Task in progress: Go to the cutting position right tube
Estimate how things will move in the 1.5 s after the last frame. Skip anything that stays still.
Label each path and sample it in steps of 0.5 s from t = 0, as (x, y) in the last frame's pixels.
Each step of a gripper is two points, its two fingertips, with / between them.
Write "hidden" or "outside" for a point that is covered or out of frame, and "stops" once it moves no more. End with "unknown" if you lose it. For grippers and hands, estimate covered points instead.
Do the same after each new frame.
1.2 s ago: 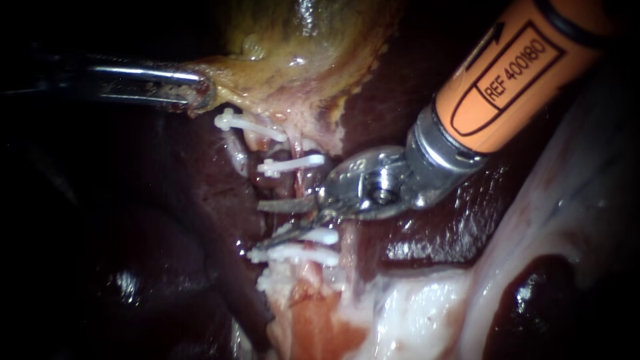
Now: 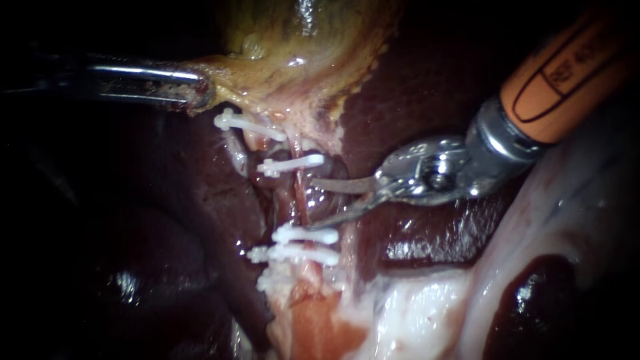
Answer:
thin reddish tube with white clips: (302, 203) (300, 203) (295, 202) (282, 205)
right gripper: (311, 183)/(303, 229) (270, 191)/(261, 233) (242, 186)/(235, 228) (220, 189)/(215, 237)

